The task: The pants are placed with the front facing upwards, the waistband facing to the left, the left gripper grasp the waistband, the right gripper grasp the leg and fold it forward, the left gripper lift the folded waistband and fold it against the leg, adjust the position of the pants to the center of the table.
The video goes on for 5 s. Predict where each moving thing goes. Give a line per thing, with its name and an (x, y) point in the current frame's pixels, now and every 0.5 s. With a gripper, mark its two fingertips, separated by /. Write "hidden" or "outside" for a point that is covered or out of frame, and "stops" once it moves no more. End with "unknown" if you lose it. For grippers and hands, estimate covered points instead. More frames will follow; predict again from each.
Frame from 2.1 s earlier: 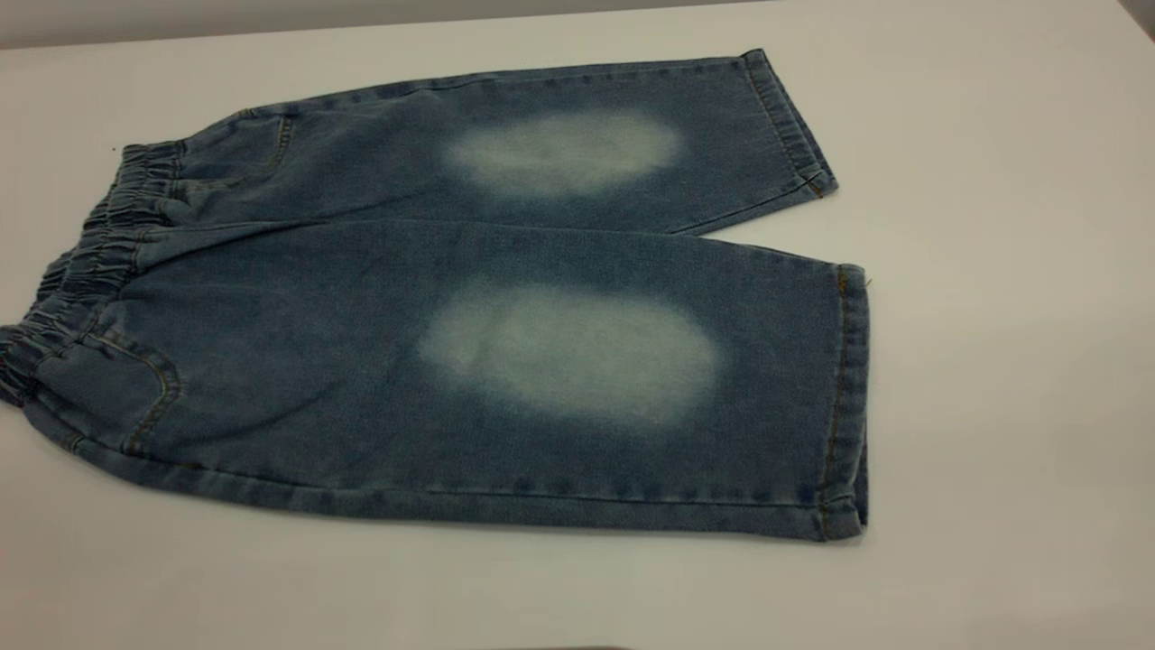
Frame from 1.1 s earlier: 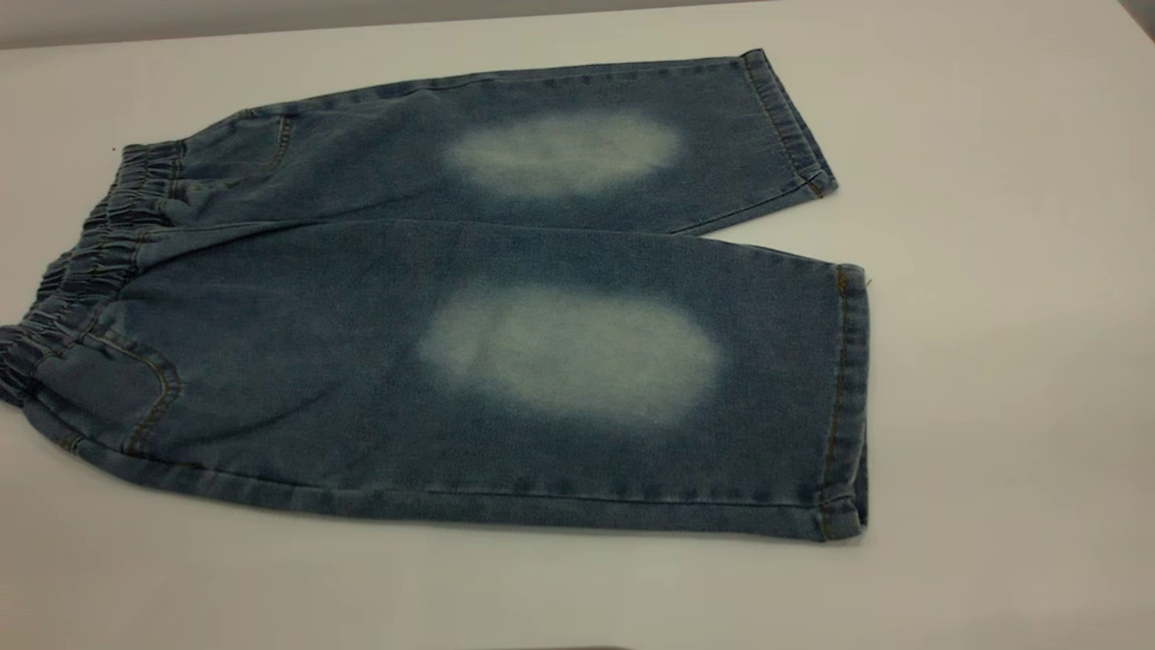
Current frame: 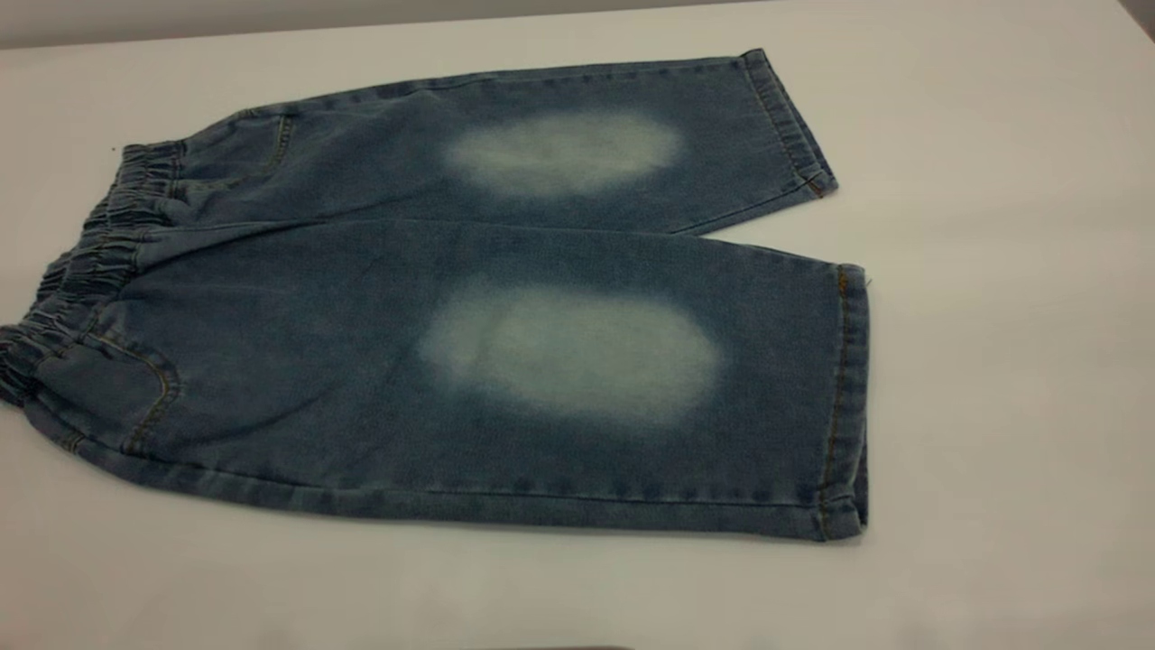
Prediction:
left gripper: outside outside outside outside (51, 368)/(12, 399) (75, 368)/(43, 390) (82, 361)/(66, 374) (86, 339)/(75, 349) stops
right gripper: outside outside outside (1056, 69)/(1153, 105) (1056, 79)/(1153, 116) (1046, 159)/(1144, 204) (957, 328)/(1049, 398) (823, 516)/(918, 564) (783, 487)/(867, 529) (747, 448)/(819, 486) (749, 439)/(822, 473)

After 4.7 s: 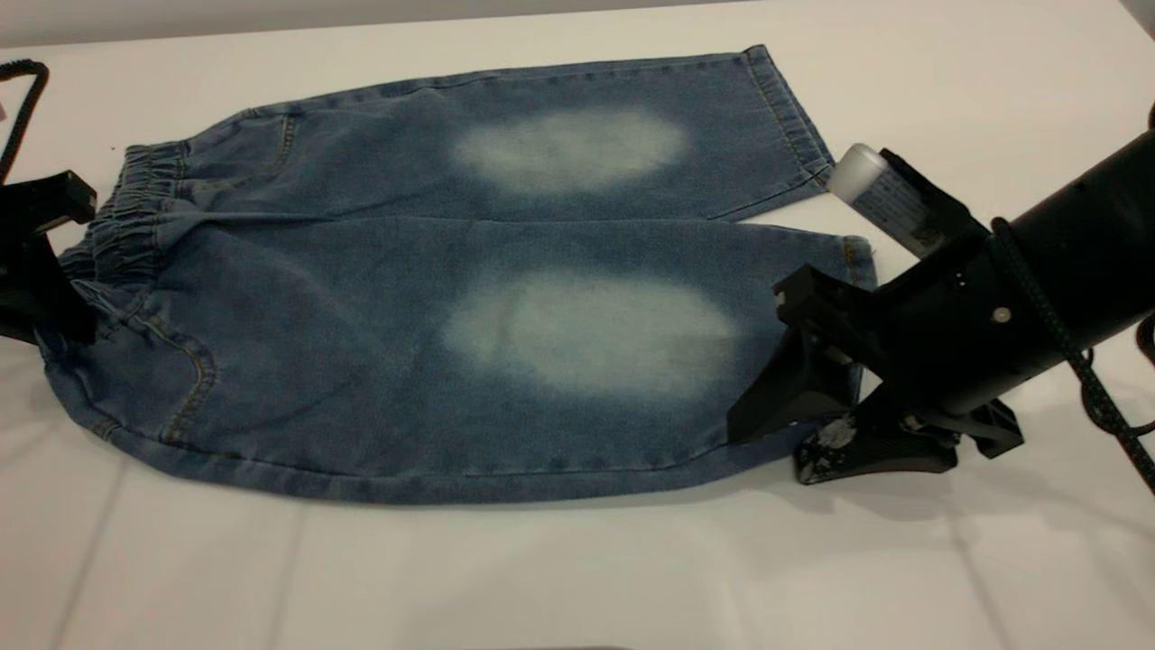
blue denim pants: (489, 287) (491, 288) (493, 289) (492, 288) (489, 285) (480, 282) (436, 260) (410, 178) (407, 142) (401, 146) (401, 151)
left gripper: (94, 334)/(83, 345) (94, 334)/(83, 345) (94, 334)/(83, 345) (94, 334)/(83, 345) (95, 335)/(84, 346) (94, 326)/(83, 338) (69, 247)/(58, 261) outside outside (117, 95)/(105, 112) (159, 120)/(124, 156)
right gripper: (731, 432)/(798, 468) (762, 444)/(842, 478) (794, 457)/(886, 487) (762, 435)/(852, 475) (752, 417)/(809, 448) (725, 382)/(747, 403) (655, 272)/(668, 296) (663, 88)/(673, 109) (683, 24)/(691, 44) (679, 39)/(686, 59) (682, 54)/(688, 85)

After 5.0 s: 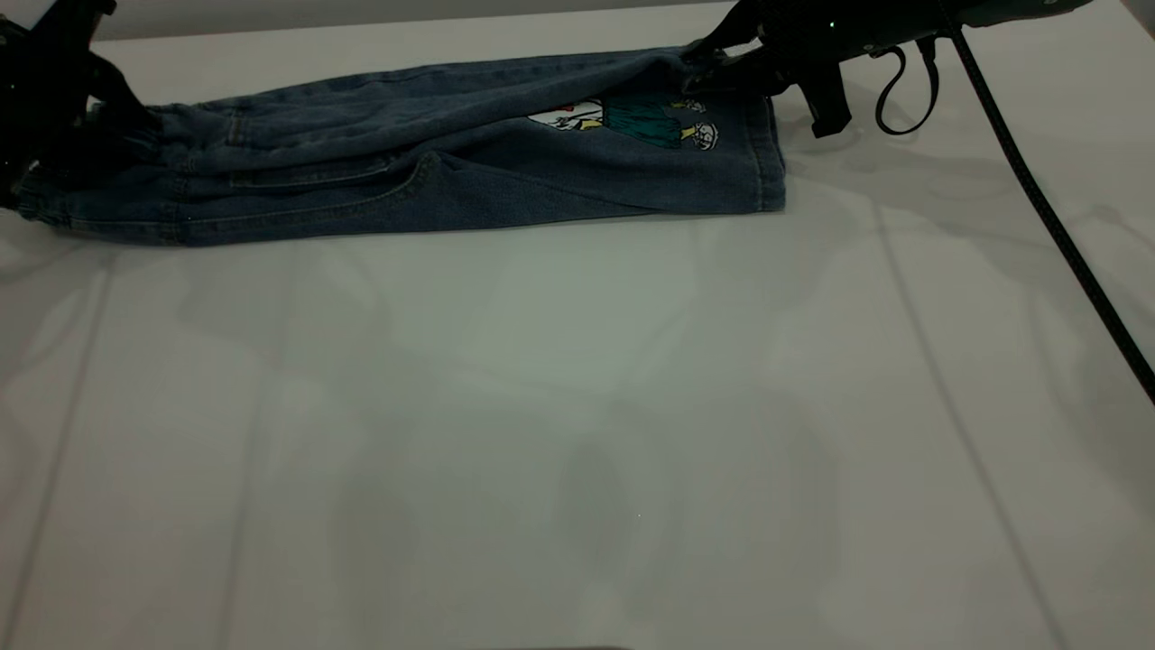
blue denim pants: (401, 152) (399, 145) (398, 139) (397, 135) (397, 135) (397, 135) (397, 135) (410, 131) (426, 129) (443, 131) (460, 136)
left gripper: (159, 123)/(125, 159) (164, 91)/(113, 124) (170, 59)/(101, 88) (176, 51)/(106, 82) (179, 63)/(123, 99) (34, 168)/(0, 226) (69, 178)/(14, 239) (96, 173)/(60, 231) (94, 156)/(79, 184) outside outside
right gripper: (682, 54)/(688, 85) outside outside outside outside outside outside outside (527, 0)/(558, 52) (465, 55)/(521, 98) (374, 135)/(467, 166)

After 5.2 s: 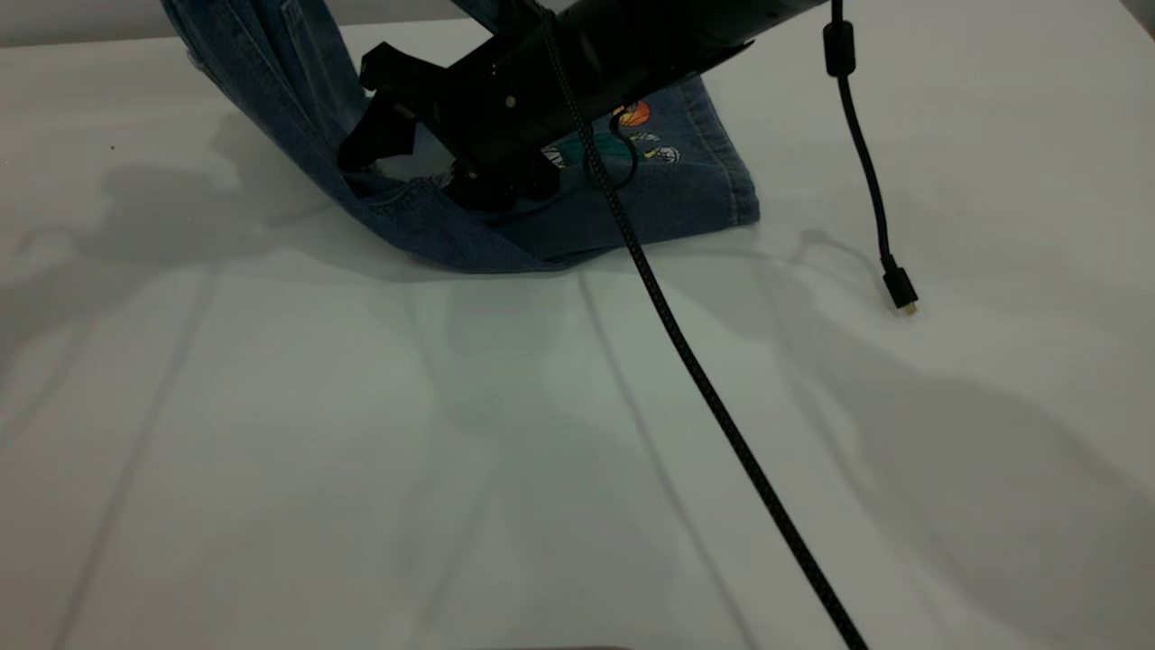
blue denim pants: (466, 137) (468, 149) (520, 160) (536, 169) (536, 170) (537, 171) (542, 176) (525, 212) stops
left gripper: outside outside (610, 61)/(597, 74) (691, 103)/(671, 127) outside outside outside outside outside outside outside
right gripper: (345, 161)/(449, 188) outside outside outside outside outside (558, 197)/(643, 177) (442, 239)/(543, 249) (460, 144)/(563, 152) outside outside

